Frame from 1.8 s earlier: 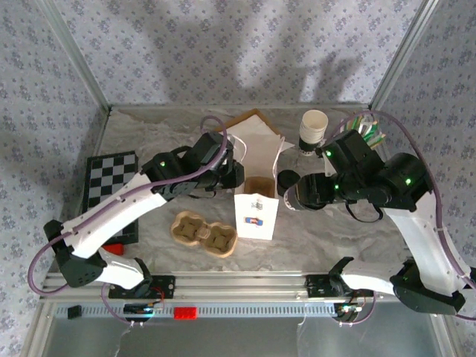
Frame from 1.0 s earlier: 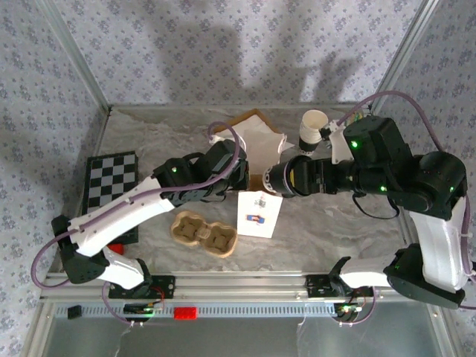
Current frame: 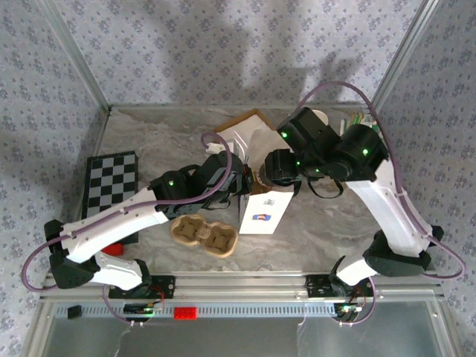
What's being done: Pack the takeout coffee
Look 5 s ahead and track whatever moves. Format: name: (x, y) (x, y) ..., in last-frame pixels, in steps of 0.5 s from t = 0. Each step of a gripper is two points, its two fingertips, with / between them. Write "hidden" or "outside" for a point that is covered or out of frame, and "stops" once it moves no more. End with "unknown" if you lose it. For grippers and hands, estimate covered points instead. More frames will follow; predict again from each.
black lidded coffee cup: (274, 173) (274, 175) (270, 177) (268, 181) hidden hidden hidden hidden hidden hidden hidden
robot's right gripper: (273, 167)/(295, 166) (271, 168)/(292, 168) (265, 168)/(285, 167) (258, 176)/(278, 174) (259, 186)/(279, 184) (265, 197)/(284, 195) (263, 200)/(282, 198) (265, 203)/(284, 201) (260, 202)/(280, 200) stops

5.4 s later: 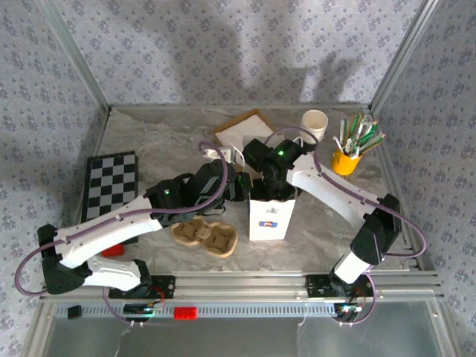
robot's left gripper: (244, 178)/(247, 178) (244, 178)/(247, 178) (243, 179)/(248, 178) (242, 179)/(248, 178) (241, 179)/(248, 179) (237, 181)/(249, 180) (224, 180)/(239, 179) (217, 179)/(233, 178) (216, 178)/(231, 177) (216, 178)/(231, 176) (212, 177)/(228, 176)

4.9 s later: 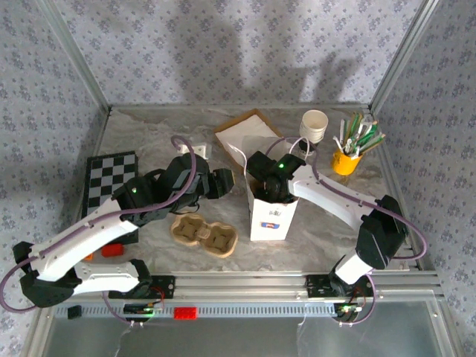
robot's right gripper: (262, 210)/(279, 209) (262, 210)/(279, 209) (262, 210)/(280, 209) (262, 210)/(280, 209) (262, 210)/(280, 209) (262, 210)/(280, 209) (261, 209)/(281, 208) (259, 209)/(283, 207) (259, 208)/(287, 206) stops

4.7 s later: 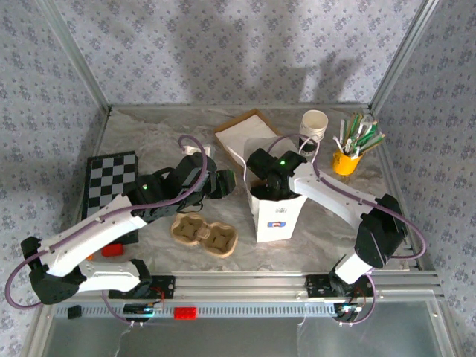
robot's left gripper: (213, 179)/(229, 177) (213, 179)/(230, 177) (213, 179)/(230, 177) (214, 179)/(231, 178) (214, 179)/(231, 178) (214, 179)/(231, 178) (214, 179)/(231, 178) (214, 179)/(231, 178) (213, 178)/(230, 177) (213, 173)/(230, 172) (206, 161)/(223, 161)
robot's right gripper: (259, 207)/(288, 204) (259, 205)/(288, 202) (259, 204)/(288, 201) (259, 203)/(288, 200) (259, 201)/(288, 198) (257, 197)/(287, 194) (256, 190)/(287, 188) (261, 183)/(285, 182) (269, 170)/(284, 170) (272, 153)/(286, 153) (302, 125)/(317, 130)

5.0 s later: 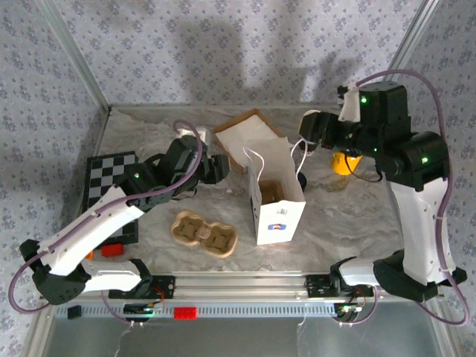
white wrapped straw: hidden (356, 139) (356, 139) (356, 139) (356, 139) (356, 140) (361, 140) (372, 141) (336, 112) (310, 119) (290, 136)
robot's left gripper: (206, 162)/(223, 161) (196, 156)/(214, 156) (201, 154)/(218, 155) (202, 151)/(219, 153) (203, 151)/(220, 152) (202, 150)/(220, 152) (203, 149)/(221, 150) (204, 150)/(221, 149) (201, 154)/(218, 152) (191, 157)/(208, 154) (188, 158)/(205, 155)
robot's right gripper: (302, 126)/(316, 130) (349, 124)/(364, 135) (367, 148)/(376, 157) (361, 145)/(369, 151) (358, 144)/(364, 149) (357, 148)/(361, 151) (359, 147)/(359, 147) (368, 128)/(368, 128) (343, 101)/(343, 101) (302, 94)/(303, 94) (301, 120)/(301, 120)

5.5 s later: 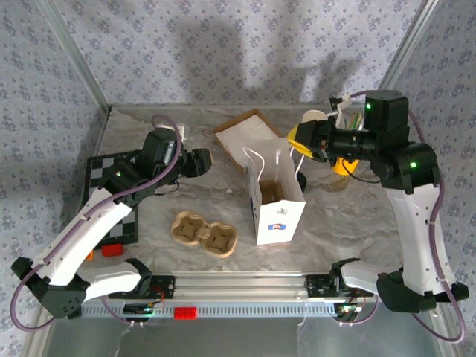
white wrapped straw: (277, 167) (268, 202) stops
cardboard napkin box: (248, 141) (248, 141) (247, 142) (243, 145) (231, 154) (218, 162) stops
white napkin: (249, 141) (249, 141) (248, 142) (244, 145) (231, 154) (219, 163) (216, 164) (216, 164) (215, 164) (204, 148) (192, 125)
robot's left gripper: (189, 158)/(206, 156) (194, 158)/(213, 152) (214, 161)/(233, 155) (204, 167)/(217, 163) (172, 166)/(189, 161) (194, 172)/(213, 181) (202, 180)/(216, 195) (208, 176)/(214, 182) (211, 177)/(211, 177) (194, 135)/(194, 135) (183, 118)/(183, 118)
robot's right gripper: (288, 137)/(291, 141) (321, 106)/(325, 117) (333, 116)/(340, 132) (333, 117)/(342, 135) (326, 122)/(338, 141) (324, 127)/(339, 146) (323, 133)/(338, 152) (323, 134)/(338, 153) (322, 132)/(337, 151) (309, 121)/(328, 131) (262, 149)/(282, 120)

